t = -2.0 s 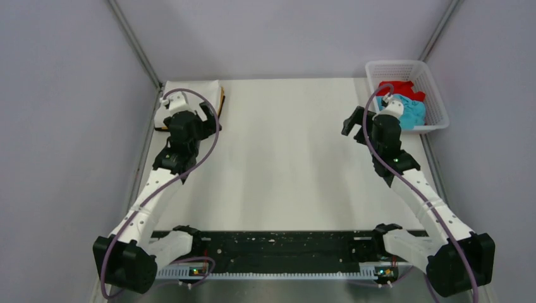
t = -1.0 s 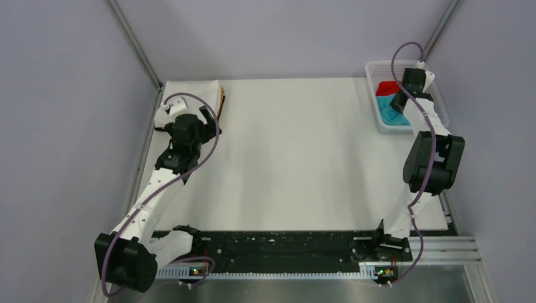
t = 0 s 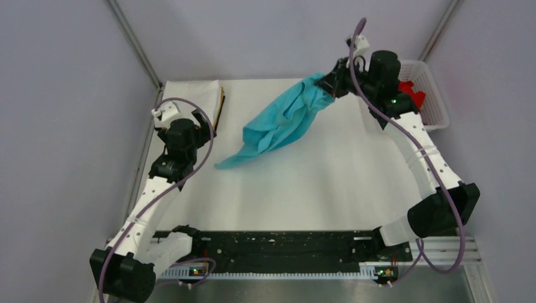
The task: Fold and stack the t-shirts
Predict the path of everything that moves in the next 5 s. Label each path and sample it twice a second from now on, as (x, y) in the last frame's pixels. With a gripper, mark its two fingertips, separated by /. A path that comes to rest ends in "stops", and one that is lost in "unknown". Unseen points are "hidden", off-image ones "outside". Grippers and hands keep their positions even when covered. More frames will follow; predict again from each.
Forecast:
turquoise t-shirt: (280, 122) (285, 155) (285, 156) (285, 156) (285, 155) (289, 152) (289, 145) (283, 154) (294, 176) (285, 184) (283, 180)
robot's left gripper: (186, 137)/(208, 125) (197, 159)/(218, 147) (209, 194)/(227, 182) (227, 178)/(227, 178) (227, 177)/(227, 177) (223, 167)/(223, 167) (195, 122)/(195, 122) (119, 124)/(119, 124) (158, 84)/(158, 84) (215, 133)/(230, 125) (217, 134)/(236, 123)
robot's right gripper: (317, 82)/(317, 81) (337, 132)/(358, 134) (252, 156)/(264, 143) (256, 156)/(258, 154) (281, 141)/(282, 141) (351, 116)/(351, 116) (382, 100)/(382, 100) (451, 94)/(452, 94) (432, 61)/(432, 61) (341, 115)/(357, 116) (327, 114)/(350, 118)

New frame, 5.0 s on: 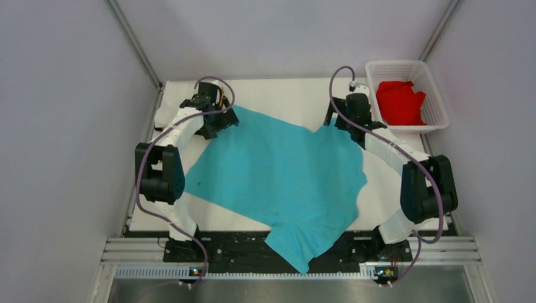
turquoise t-shirt: (283, 180) (283, 180) (290, 162) (297, 144) stops
robot's left gripper: (218, 136)/(237, 125) (226, 150)/(245, 141) (235, 134)/(253, 124) (238, 129)/(255, 118) (209, 151)/(228, 138) (197, 185)/(209, 174) (201, 185)/(209, 177) (206, 179)/(209, 176) (209, 177)/(209, 177) (208, 183)/(208, 183) (207, 187)/(207, 187)
robot's right gripper: (327, 118)/(349, 122) (327, 147)/(349, 152) (331, 119)/(352, 125) (329, 103)/(349, 105) (327, 118)/(352, 119) (333, 150)/(357, 153) (335, 159)/(360, 162) (337, 161)/(362, 164) (325, 182)/(349, 181) (324, 215)/(339, 212) (338, 223)/(339, 223)

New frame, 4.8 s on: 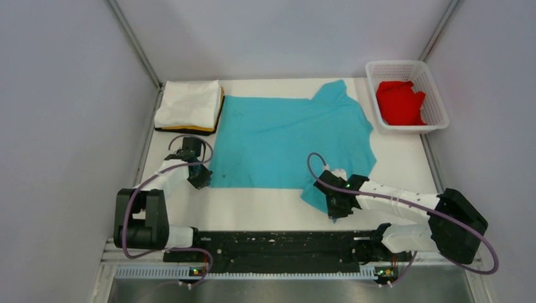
turquoise t-shirt: (297, 145) (297, 155) (297, 153) (297, 144) (297, 144) (297, 144) (297, 144) (297, 144) (298, 148) (299, 163) (300, 175)
robot's left gripper: (208, 184)/(208, 184) (205, 197)/(205, 197) (214, 176)/(214, 176) (212, 153)/(212, 153) (212, 148)/(212, 148) (203, 150)/(219, 134) (205, 161)/(223, 146) (208, 159)/(226, 144) (229, 157)/(247, 146) (228, 181)/(246, 169) (225, 204)/(243, 189)
robot's right gripper: (334, 216)/(335, 216) (347, 233)/(347, 233) (339, 192)/(340, 192) (347, 154)/(347, 154) (345, 141)/(346, 142) (334, 128)/(355, 134) (312, 155)/(332, 162) (300, 128)/(319, 135) (326, 158)/(347, 165) (335, 182)/(357, 190) (341, 189)/(363, 200)

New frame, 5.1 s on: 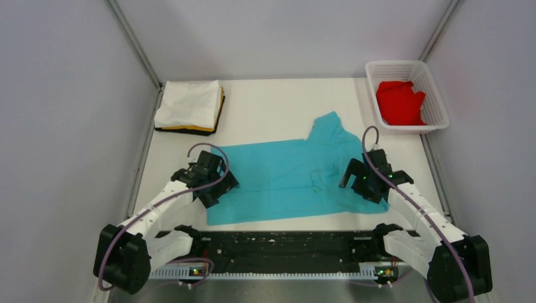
turquoise t-shirt: (300, 178) (300, 178) (300, 178) (300, 178) (300, 178) (300, 178) (300, 179) (299, 180) (297, 184) (296, 190) (296, 191)
robot's left gripper: (218, 201)/(237, 186) (199, 156)/(216, 144) (208, 147)/(215, 144) (212, 147)/(213, 147) (215, 150)/(215, 150) (216, 148)/(216, 148) (217, 150)/(217, 150) (217, 151)/(217, 151) (214, 163)/(214, 163) (210, 174)/(210, 174) (189, 179)/(208, 165)
robot's right gripper: (341, 185)/(363, 196) (338, 139)/(362, 144) (333, 138)/(356, 142) (333, 137)/(356, 140) (327, 123)/(349, 124) (315, 114)/(328, 113) (323, 120)/(323, 120) (335, 124)/(335, 124) (345, 150)/(345, 150) (351, 178)/(351, 178) (332, 193)/(357, 196)

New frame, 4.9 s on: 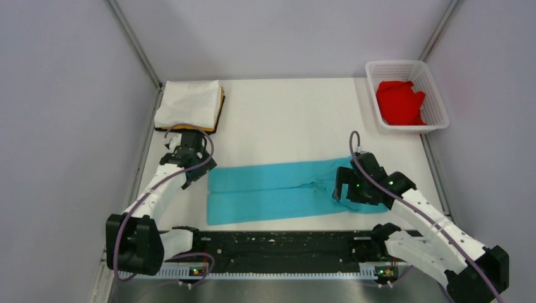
turquoise t-shirt: (296, 191) (296, 190) (296, 190) (296, 190) (296, 190) (296, 190) (296, 190) (295, 191) (295, 190) (294, 188) (288, 159)
robot's left gripper: (190, 182)/(209, 168) (202, 177)/(221, 163) (203, 181)/(222, 167) (208, 180)/(227, 167) (228, 174)/(249, 165) (229, 173)/(250, 165) (229, 173)/(250, 165) (229, 174)/(250, 166) (229, 176)/(250, 168) (231, 182)/(251, 174) (245, 175)/(263, 163)
robot's right gripper: (334, 195)/(358, 199) (314, 180)/(336, 181) (305, 195)/(325, 193) (302, 202)/(319, 197) (301, 190)/(321, 189) (301, 194)/(319, 191) (307, 187)/(327, 187) (296, 199)/(315, 196) (305, 186)/(326, 187) (324, 178)/(343, 189) (309, 120)/(327, 128)

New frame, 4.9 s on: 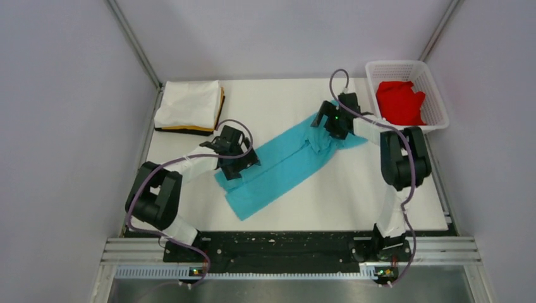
turquoise t-shirt: (287, 161) (292, 150) (292, 150) (291, 149) (291, 149) (291, 149) (291, 150) (291, 150) (291, 157) (290, 157) (290, 145)
robot's left gripper: (241, 176)/(260, 165) (274, 182)/(292, 170) (288, 186)/(308, 175) (261, 191)/(283, 184) (261, 206)/(275, 203) (270, 207)/(274, 206) (270, 210)/(270, 210) (271, 211)/(271, 211) (266, 225)/(266, 225) (275, 204)/(275, 204) (269, 167)/(269, 167)
robot's right gripper: (312, 126)/(330, 135) (287, 111)/(303, 107) (272, 112)/(285, 101) (303, 94)/(327, 91) (324, 171)/(347, 175) (326, 177)/(348, 182) (319, 203)/(337, 207) (322, 206)/(329, 208) (323, 226)/(323, 226) (318, 216)/(319, 216) (315, 175)/(315, 175)

